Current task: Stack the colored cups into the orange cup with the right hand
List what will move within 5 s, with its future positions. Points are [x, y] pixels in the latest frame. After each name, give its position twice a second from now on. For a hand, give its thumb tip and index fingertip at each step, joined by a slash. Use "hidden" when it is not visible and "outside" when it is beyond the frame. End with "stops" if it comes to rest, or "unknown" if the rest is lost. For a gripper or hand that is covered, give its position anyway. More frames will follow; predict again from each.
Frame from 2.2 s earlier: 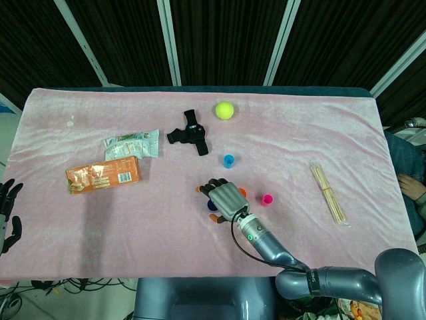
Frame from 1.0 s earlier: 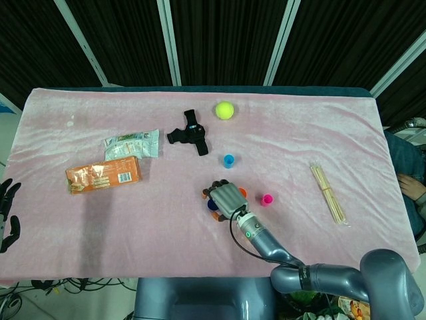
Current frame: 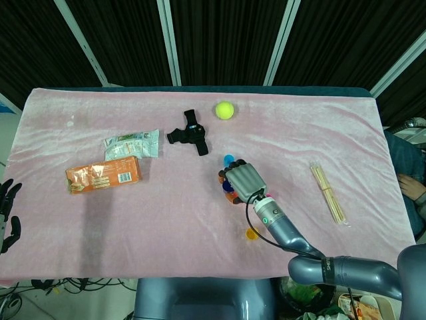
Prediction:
dark blue cup: [228, 186] [236, 189] [240, 191] [239, 193] [240, 195] hidden [240, 195] stops
yellow cup: [252, 233] [252, 233] [252, 233] [252, 233] [252, 233] [252, 233] [252, 233] [252, 234] [252, 231] [247, 212] [244, 195]
right robot hand: [226, 194]/[221, 182] [234, 197]/[229, 184] [238, 199]/[231, 185] [236, 200]/[227, 179] [237, 206]/[224, 179] [243, 227]/[227, 199] [250, 246]/[234, 219] [251, 245]/[240, 226] [250, 239]/[244, 227] [245, 219]/[239, 207] [242, 202]/[236, 190]

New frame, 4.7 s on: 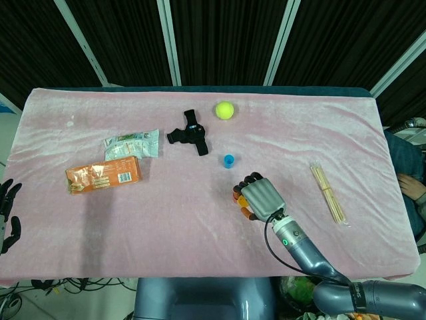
yellow cup: [244, 201] [244, 191] [242, 193] stops
light blue cup: [228, 161] [228, 161] [228, 161] [228, 161] [228, 161] [228, 161] [228, 161] [228, 161] [229, 163] [237, 175] [245, 189]
right robot hand: [242, 209]/[236, 197] [242, 198]/[237, 186] [241, 199]/[235, 188] [242, 197]/[233, 174] [239, 185]/[230, 159] [233, 174]/[227, 150] [230, 170]/[224, 150] [229, 167]/[225, 153] [230, 169]/[226, 157] [238, 182]/[232, 169] [246, 196]/[239, 183]

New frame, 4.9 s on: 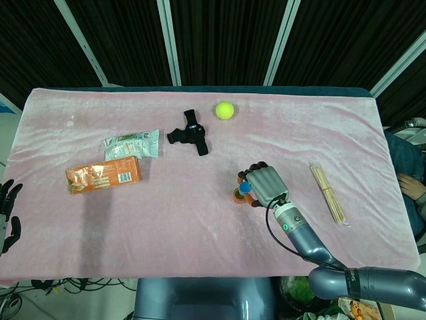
pink cup: hidden hidden hidden hidden [267, 200] [267, 200] [267, 199] [262, 194] [251, 185] [242, 189] [242, 191]
right robot hand: [246, 195]/[240, 182] [245, 199]/[238, 186] [245, 199]/[239, 186] [248, 202]/[237, 178] [259, 209]/[249, 182] [264, 210]/[255, 188] [266, 207]/[261, 191] [262, 200]/[258, 188] [251, 192]/[246, 179] [243, 195]/[238, 183] [243, 197]/[238, 185]

